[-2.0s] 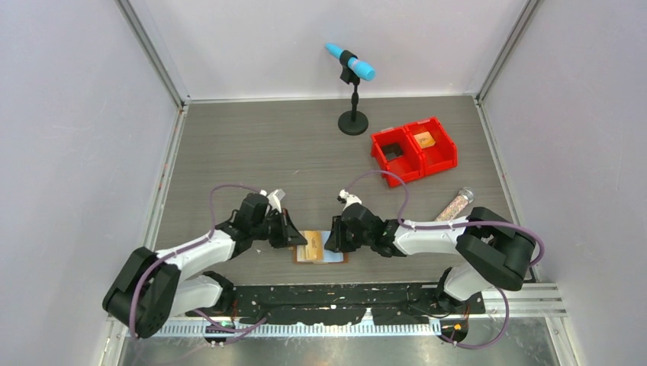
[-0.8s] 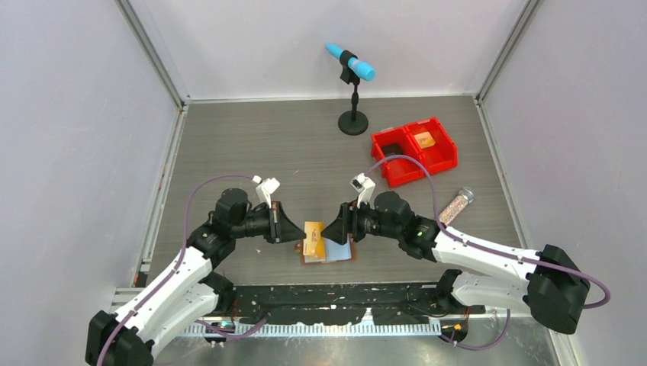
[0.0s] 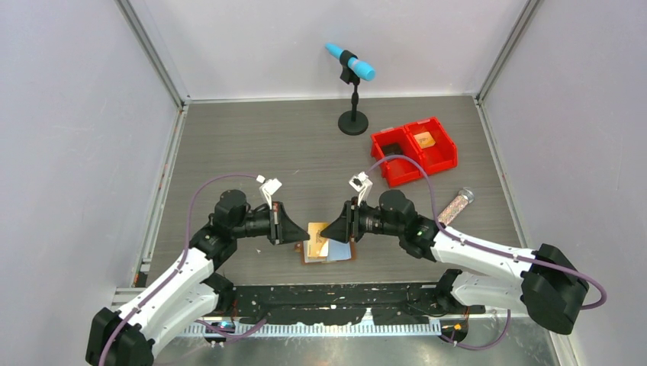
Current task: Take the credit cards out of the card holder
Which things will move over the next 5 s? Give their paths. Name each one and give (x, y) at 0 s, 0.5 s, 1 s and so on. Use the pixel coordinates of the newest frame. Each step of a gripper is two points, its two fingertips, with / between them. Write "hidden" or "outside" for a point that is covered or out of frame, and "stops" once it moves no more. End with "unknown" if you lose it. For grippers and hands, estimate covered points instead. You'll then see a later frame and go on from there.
first orange card: (318, 240) (323, 227) (386, 157) (419, 139) stops
robot's left gripper: (309, 235)/(309, 235) (299, 233)/(312, 238) (289, 234)/(306, 239) (287, 235)/(305, 240) (287, 236)/(305, 240) (287, 235)/(305, 239) (286, 235)/(305, 238) (286, 234)/(305, 238) (277, 234)/(298, 235) (285, 242)/(300, 241) (294, 238)/(307, 236)
robot's right gripper: (321, 234)/(326, 231) (330, 218)/(330, 218) (387, 148)/(388, 149) (435, 130)/(435, 130) (441, 134)/(442, 134) (434, 132)/(434, 133) (429, 132)/(431, 134) (429, 130)/(434, 135) (427, 122)/(433, 128) (388, 158)/(395, 161) (355, 223)/(362, 223)

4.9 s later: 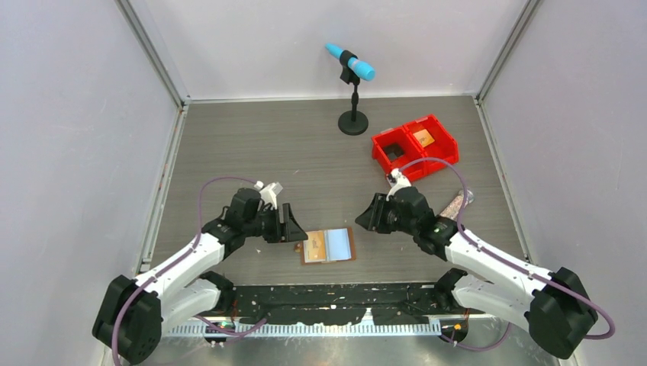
robot's right gripper: (357, 220)/(364, 221) (339, 230)/(346, 230) (328, 235)/(334, 235) (325, 240)/(331, 240) (324, 243)/(329, 243) (324, 243)/(329, 243) (327, 242)/(327, 242) (330, 239)/(331, 239) (335, 239)/(336, 239) (339, 232)/(342, 232) (328, 242)/(333, 242)

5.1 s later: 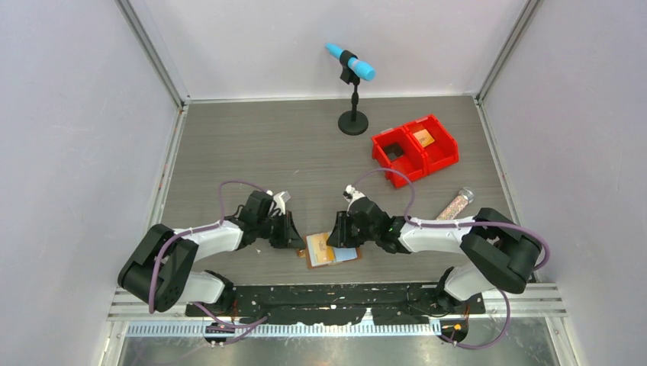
second orange card: (322, 248) (323, 248) (323, 248) (328, 248) (336, 248) (339, 253) (337, 256) (335, 257) (334, 259) (334, 262) (334, 248)
robot's left gripper: (304, 245)/(305, 245) (304, 245)/(305, 245) (304, 245)/(305, 245) (304, 245)/(305, 245) (299, 237)/(309, 235) (305, 236)/(315, 236) (317, 246)/(324, 249) (322, 248)/(328, 250) (328, 247)/(329, 247) (331, 247)/(331, 247) (326, 241)/(331, 243)
robot's right gripper: (327, 243)/(333, 243) (325, 244)/(332, 243) (329, 242)/(330, 242) (340, 237)/(341, 237) (347, 233)/(347, 233) (344, 246)/(344, 245) (340, 248)/(340, 248) (339, 249)/(339, 249) (338, 250)/(339, 250) (336, 252)/(338, 250) (334, 240)/(335, 240)

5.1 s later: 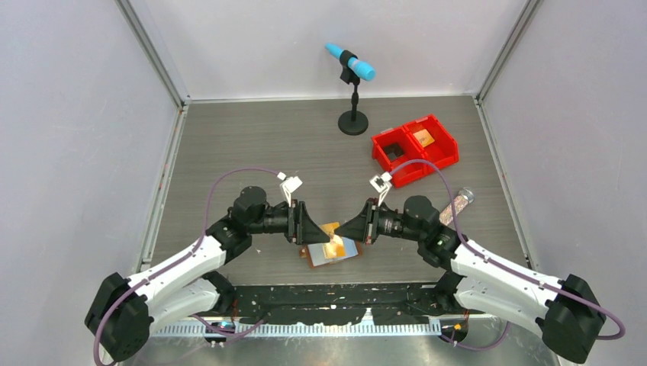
second orange card: (334, 241) (338, 226) (340, 225) (337, 236) (337, 237) (345, 220) (371, 183) (411, 138) (428, 125) (425, 128) (425, 131)
robot's left gripper: (324, 235)/(330, 238) (329, 230)/(333, 230) (334, 230)/(334, 230) (328, 247)/(328, 247) (327, 250)/(327, 250) (321, 246)/(327, 252) (301, 235)/(318, 245) (293, 236)/(312, 245) stops
robot's right gripper: (336, 231)/(336, 231) (346, 214)/(346, 214) (347, 220)/(349, 219) (346, 227)/(352, 221) (343, 234)/(346, 231) (347, 227)/(347, 227) (375, 183)/(376, 183) (427, 128)/(427, 128) (435, 122)/(436, 122) (429, 122)/(430, 122) (431, 127)/(431, 127)

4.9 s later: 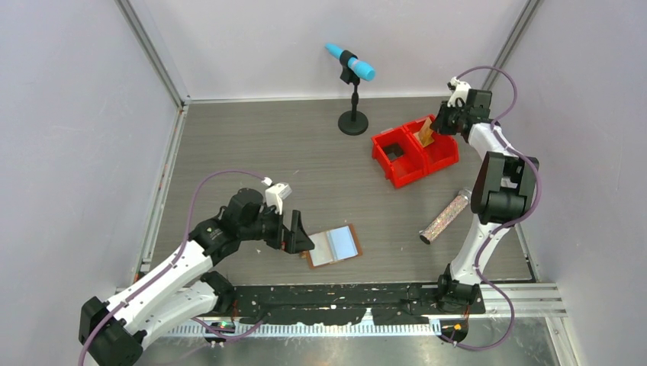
robot's right gripper: (431, 127)/(431, 127) (425, 127)/(427, 127) (423, 129)/(428, 130) (425, 128)/(426, 128) (424, 128)/(425, 128) (423, 128)/(426, 128) (422, 125)/(431, 127) (431, 135)/(437, 136) (429, 150)/(434, 151) stops

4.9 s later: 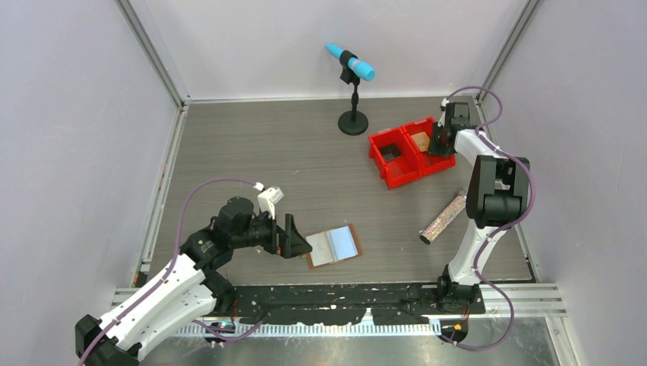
robot's left gripper: (293, 240)/(312, 247) (293, 240)/(312, 247) (292, 240)/(312, 248) (292, 240)/(311, 248) (291, 240)/(310, 247) (283, 236)/(305, 242) (290, 245)/(308, 246) (301, 248)/(313, 247) (310, 247)/(310, 247) (310, 242)/(310, 242) (310, 241)/(310, 241)
robot's right gripper: (428, 154)/(431, 154) (428, 155)/(430, 155) (428, 154)/(430, 155) (426, 149)/(430, 151) (425, 145)/(428, 147) (435, 133)/(440, 135) (391, 163)/(398, 164) (363, 203)/(371, 203) (335, 228)/(348, 224) (318, 245)/(334, 238) (309, 252)/(326, 245)

